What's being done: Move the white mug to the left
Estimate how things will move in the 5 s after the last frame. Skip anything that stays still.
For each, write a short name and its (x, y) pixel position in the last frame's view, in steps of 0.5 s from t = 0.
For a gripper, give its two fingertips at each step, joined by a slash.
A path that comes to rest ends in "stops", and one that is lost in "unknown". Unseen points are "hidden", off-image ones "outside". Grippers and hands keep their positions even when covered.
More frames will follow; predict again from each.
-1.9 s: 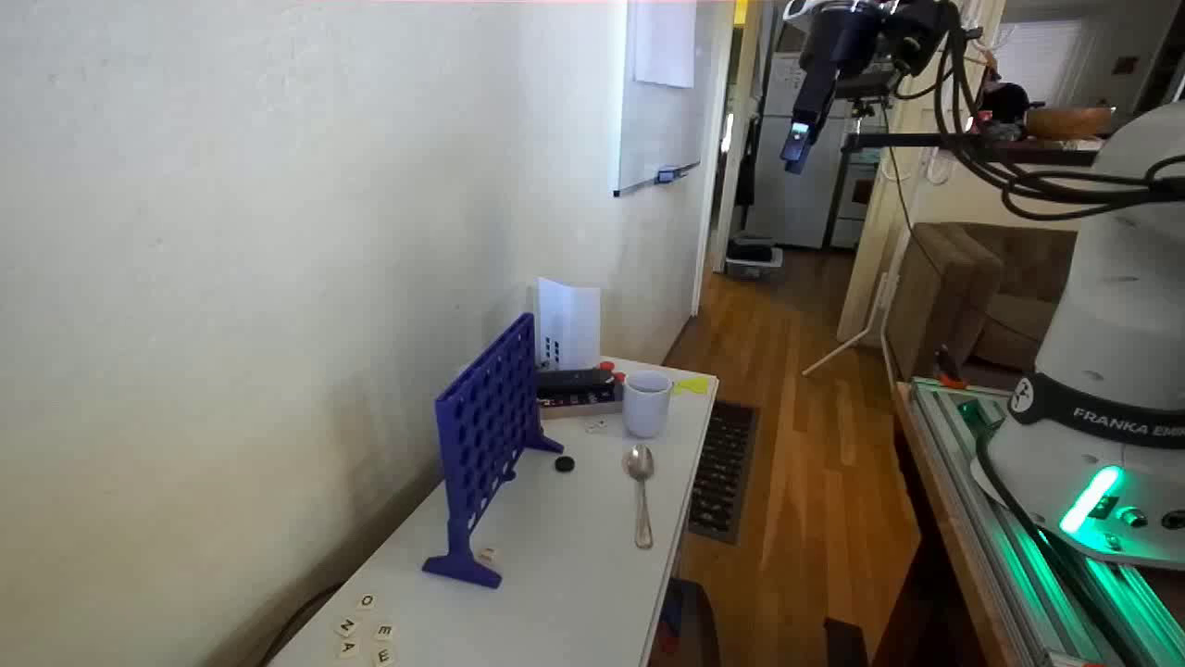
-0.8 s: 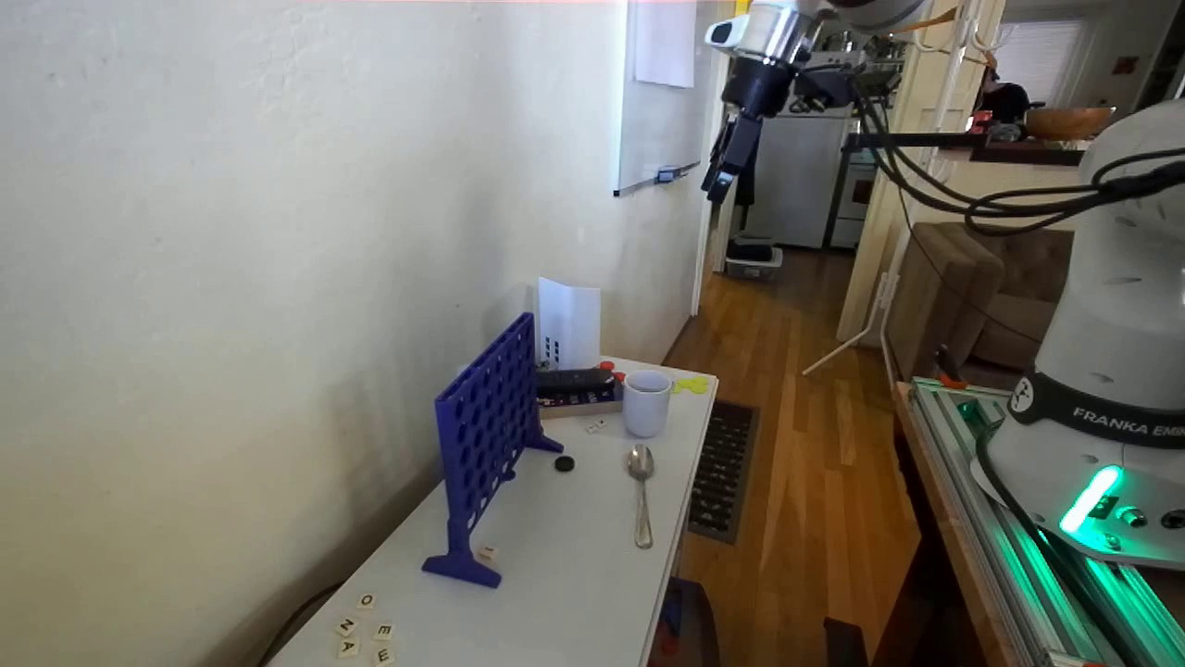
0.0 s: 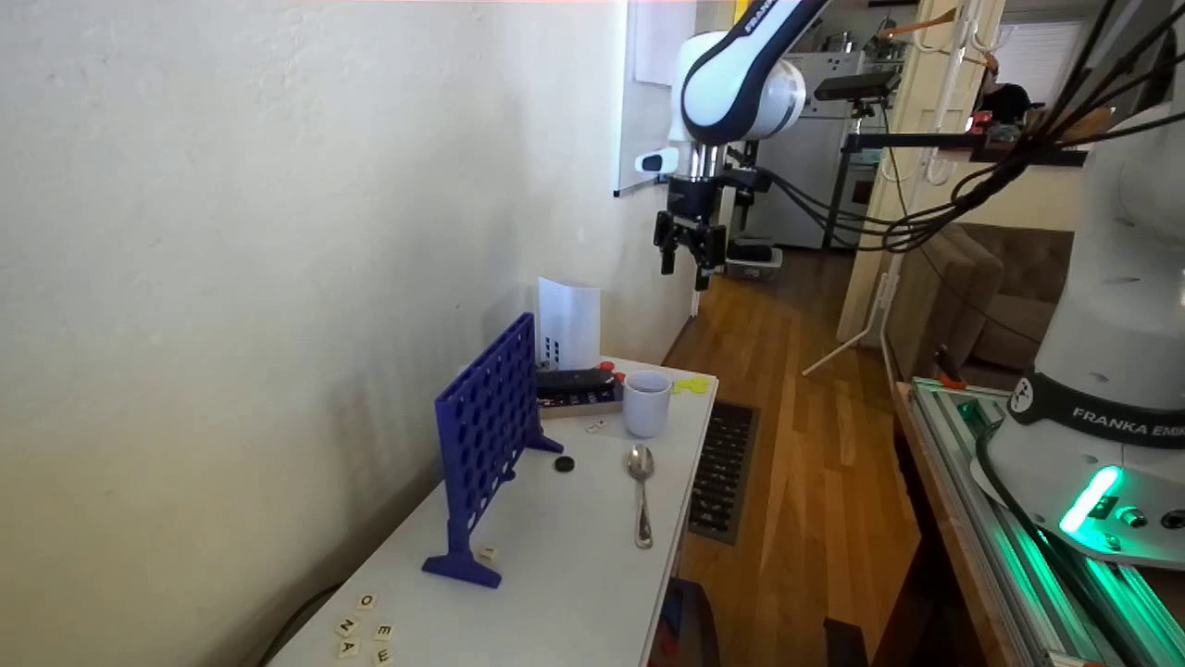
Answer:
gripper: (669, 272)/(700, 288) (671, 305)/(704, 315) (673, 314)/(708, 323) (675, 345)/(716, 355) (671, 360)/(713, 370) (670, 372)/(713, 381) (660, 378)/(703, 390) (653, 373)/(695, 386) (651, 374)/(686, 388) (654, 382)/(674, 391) (655, 385)/(671, 392)

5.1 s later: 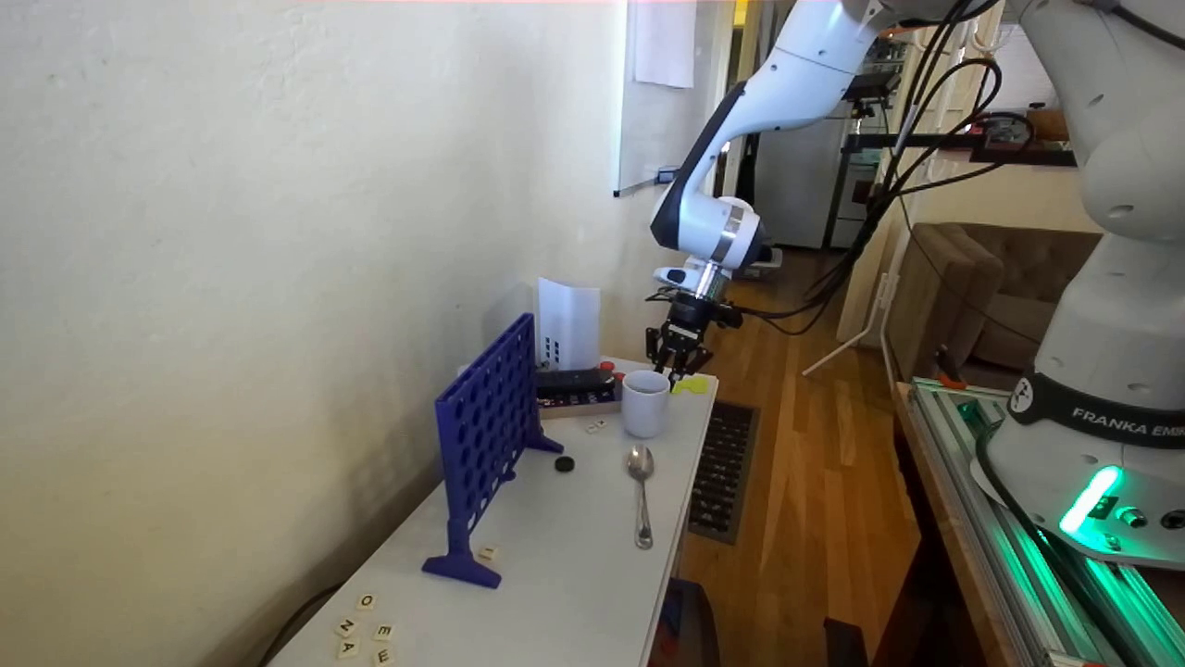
white mug: (646, 404) (644, 404) (669, 407) (688, 410) (693, 423) (702, 443) (707, 459) (649, 475) (554, 448) stops
gripper: (656, 385)/(670, 392) (661, 388)/(667, 391) (680, 393)/(687, 396) (699, 382)/(707, 384) (698, 400)/(707, 401) (694, 417)/(705, 417) (703, 422)/(715, 423) (654, 448)/(668, 449) (570, 420)/(581, 425) (573, 419)/(582, 424) (588, 431)/(597, 435)

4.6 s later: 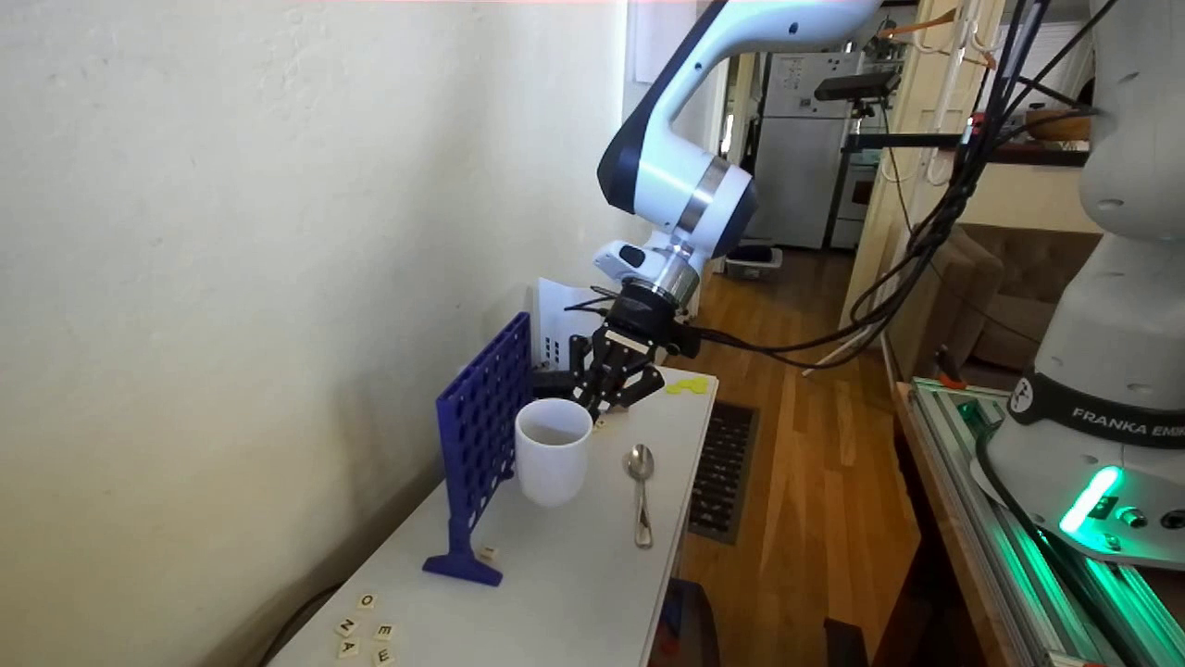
white mug: (554, 450) (552, 456) (549, 461) (550, 469) (555, 483) (554, 511) (555, 551) (550, 574) (548, 605) (542, 653) (532, 644)
gripper: (577, 422)/(587, 427) (590, 435)/(599, 439) (589, 441)/(597, 446) (581, 440)/(589, 445) (589, 460)/(597, 465) (582, 476)/(590, 481) (585, 528)/(593, 534) (580, 536)/(588, 543) (578, 564)/(587, 572) (573, 613)/(583, 622) (548, 583)/(557, 592)

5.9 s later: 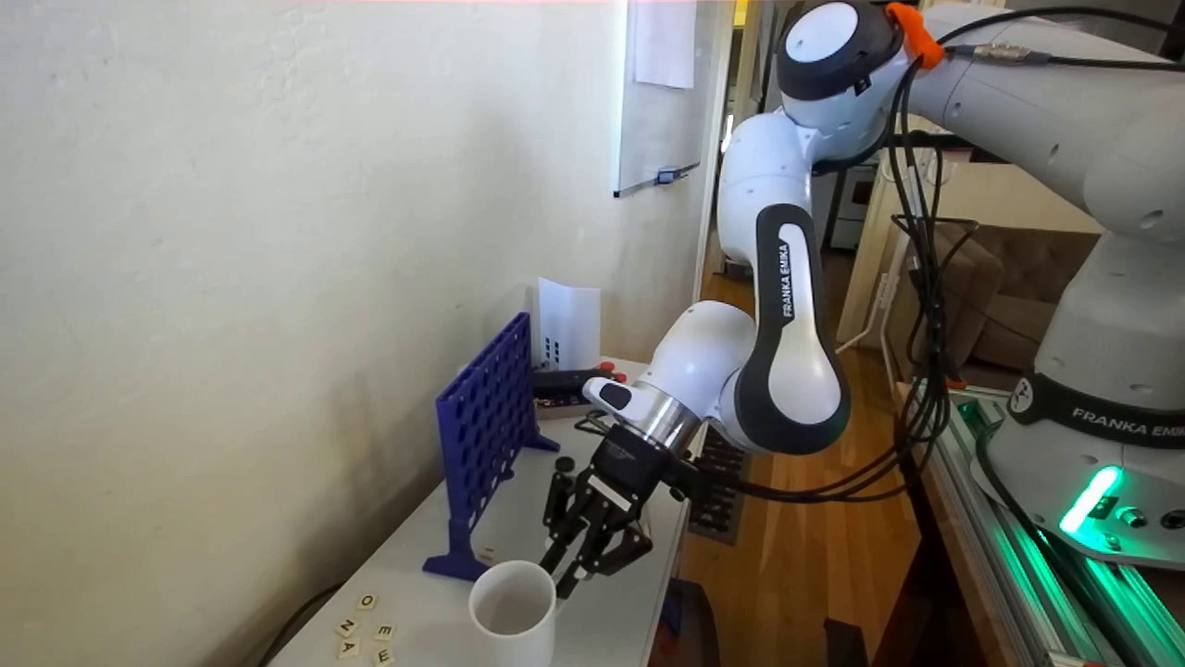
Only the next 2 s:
gripper: (544, 577)/(560, 593) (539, 543)/(584, 588) (609, 493)/(664, 540) (630, 452)/(679, 495) (642, 434)/(688, 478)

